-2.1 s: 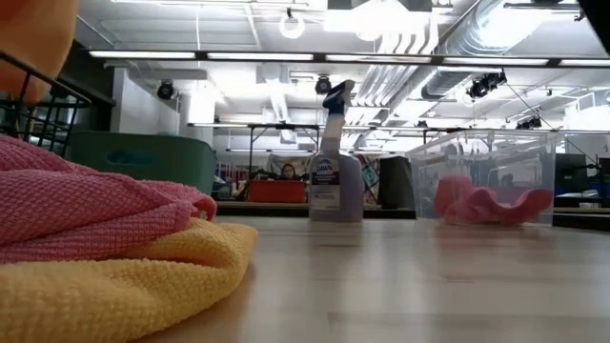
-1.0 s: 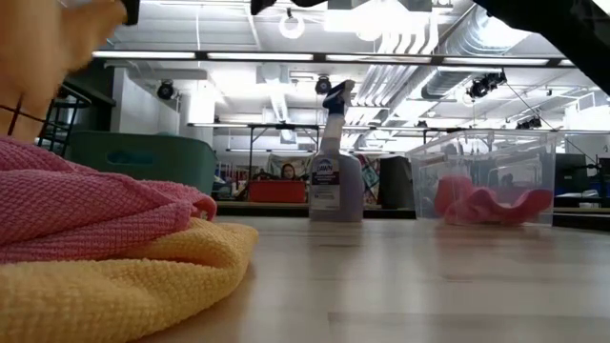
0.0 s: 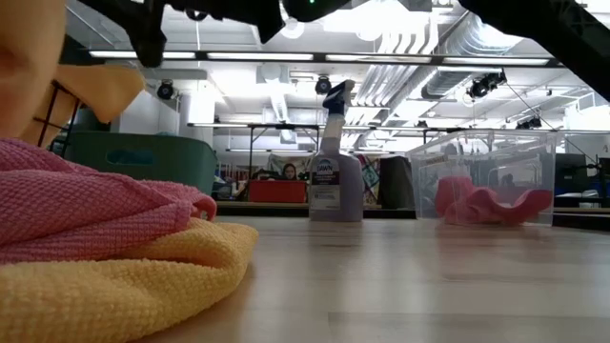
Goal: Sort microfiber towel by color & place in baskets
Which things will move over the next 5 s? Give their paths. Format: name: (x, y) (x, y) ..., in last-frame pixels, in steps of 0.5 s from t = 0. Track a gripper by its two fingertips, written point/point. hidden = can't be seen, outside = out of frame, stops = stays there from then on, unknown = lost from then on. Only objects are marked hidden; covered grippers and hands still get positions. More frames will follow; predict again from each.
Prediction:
orange-yellow microfiber towel: (33, 71) (36, 69) (40, 69) (40, 69) (40, 69) (39, 71) (37, 82) hidden (3, 24) (7, 37) hidden
robot's right gripper: outside outside outside outside outside outside outside outside outside outside outside/(327, 29)

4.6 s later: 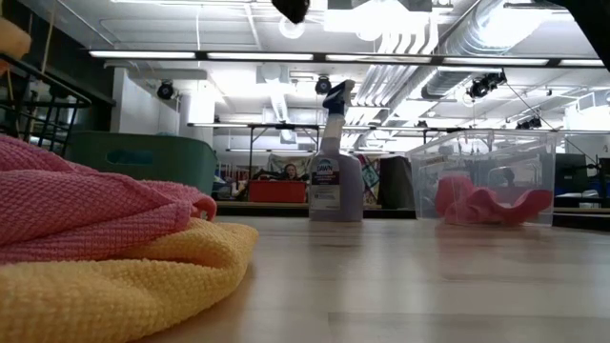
pink microfiber towel: (81, 206) (81, 206) (81, 206) (81, 206) (82, 207) (109, 187) (234, 61) (405, 36) (455, 101) (468, 153) (480, 186)
yellow microfiber towel: (114, 278) (114, 278) (114, 278) (114, 278) (114, 278) (117, 276) (129, 267) stops
robot's right gripper: outside outside/(345, 45) (516, 94)/(481, 135) outside/(326, 50) (120, 52)/(170, 103) (20, 235)/(96, 211) outside outside (495, 87)/(495, 87) (482, 131)/(484, 131) (458, 123)/(484, 129)

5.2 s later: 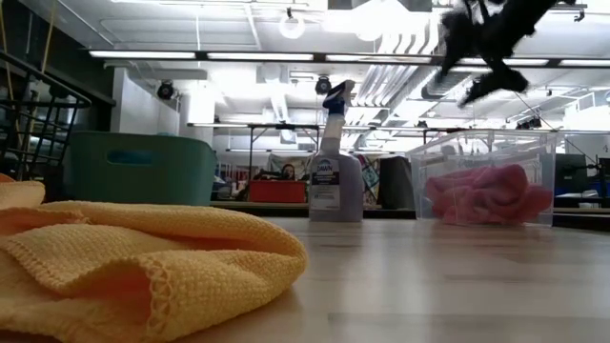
robot's right gripper: (434, 88)/(458, 109) outside/(367, 39) (256, 117)/(282, 156) (166, 268)/(207, 241) (268, 116)/(269, 117) outside outside outside outside outside outside

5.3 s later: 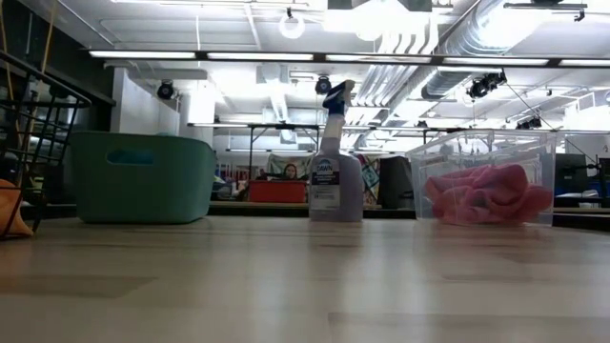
robot's left gripper: outside outside outside (180, 12)/(179, 11) (158, 62)/(158, 62) (157, 73)/(157, 73) stops
robot's right gripper: outside outside outside outside outside outside outside (453, 48)/(453, 48) (450, 95)/(450, 95) (477, 63)/(477, 63) (478, 84)/(478, 84)

